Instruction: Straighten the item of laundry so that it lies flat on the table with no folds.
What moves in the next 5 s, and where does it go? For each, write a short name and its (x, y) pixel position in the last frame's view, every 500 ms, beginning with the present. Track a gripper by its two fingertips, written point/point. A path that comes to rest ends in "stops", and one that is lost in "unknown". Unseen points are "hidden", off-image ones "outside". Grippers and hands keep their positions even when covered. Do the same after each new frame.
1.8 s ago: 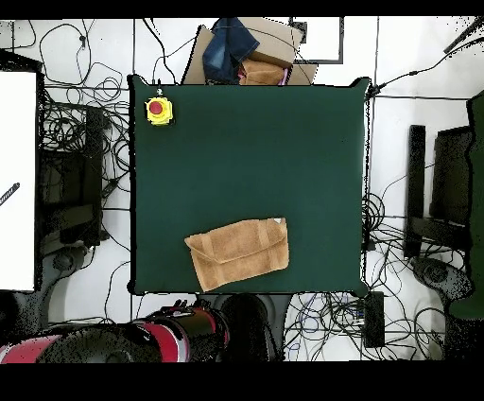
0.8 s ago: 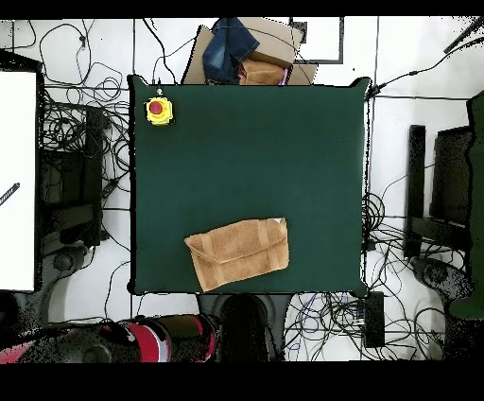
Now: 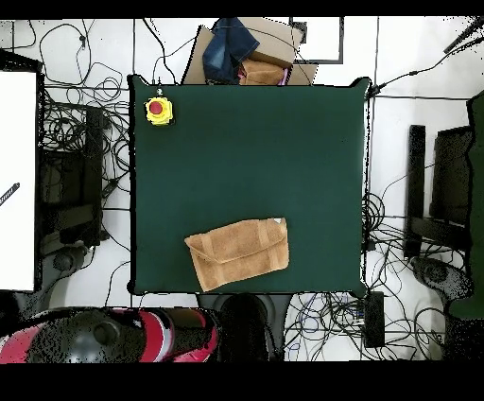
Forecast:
gripper: (187, 333)/(199, 328) (191, 327)/(203, 323) (194, 322)/(205, 318) (193, 320)/(204, 315) (192, 315)/(203, 310) (193, 306)/(203, 301) (196, 296)/(207, 291) (191, 294)/(201, 289) (189, 293)/(199, 287) (189, 293)/(199, 287) (193, 289)/(203, 283)

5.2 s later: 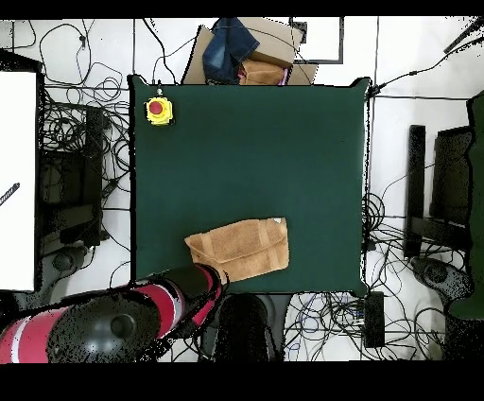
gripper: (197, 284)/(208, 278) (199, 279)/(209, 274) (198, 288)/(208, 282) (199, 287)/(209, 282) (198, 283)/(208, 278) (197, 279)/(207, 274) (196, 279)/(206, 274) (197, 278)/(208, 273) (196, 277)/(207, 272) (193, 275)/(204, 270) (186, 273)/(198, 269)

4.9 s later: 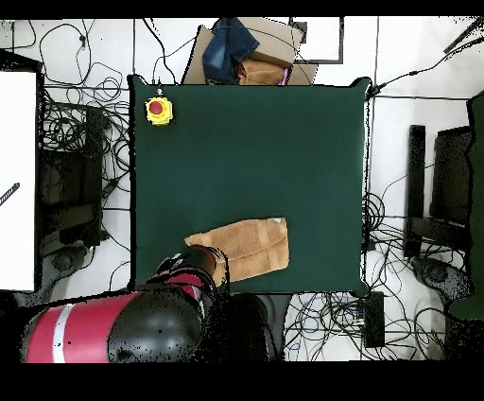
gripper: (187, 273)/(198, 269) (185, 271)/(197, 267) (188, 277)/(199, 272) (190, 281)/(201, 275) (190, 274)/(201, 268) (192, 268)/(204, 263) (195, 268)/(207, 263) (197, 275)/(208, 269) (192, 285)/(202, 278) (195, 278)/(206, 272) (195, 271)/(206, 265)

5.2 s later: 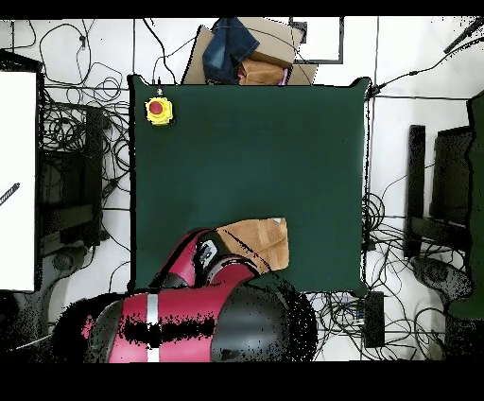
gripper: (194, 272)/(205, 266) (189, 273)/(199, 266) (186, 269)/(197, 263) (188, 266)/(199, 260) (188, 257)/(200, 253) (188, 251)/(200, 247) (187, 254)/(200, 249) (191, 254)/(203, 249) (193, 252)/(205, 248) (198, 250)/(211, 246) (197, 246)/(210, 242)

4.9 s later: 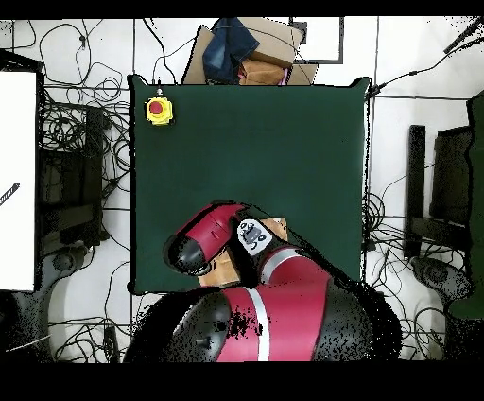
gripper: (198, 246)/(210, 242) (195, 241)/(207, 237) (195, 245)/(207, 241) (195, 244)/(207, 240) (192, 239)/(205, 235) (192, 237)/(205, 233) (191, 248)/(203, 244) (188, 254)/(200, 249) (191, 255)/(203, 249) (194, 257)/(205, 251) (194, 267)/(204, 260)

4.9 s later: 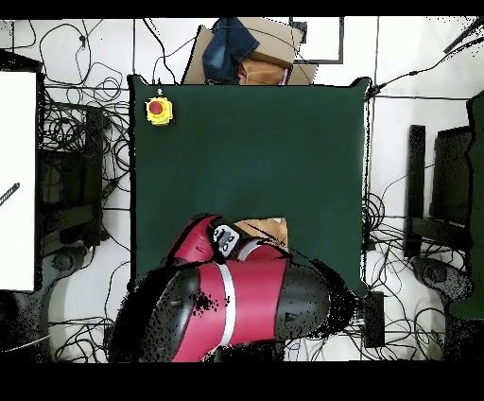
gripper: (195, 264)/(205, 257) (193, 269)/(204, 262) (195, 268)/(205, 261) (195, 268)/(205, 261) (195, 269)/(205, 262) (196, 270)/(206, 263) (196, 270)/(206, 263) (200, 266)/(201, 266) (201, 265)/(201, 265) (204, 262)/(204, 262) (207, 251)/(207, 251)

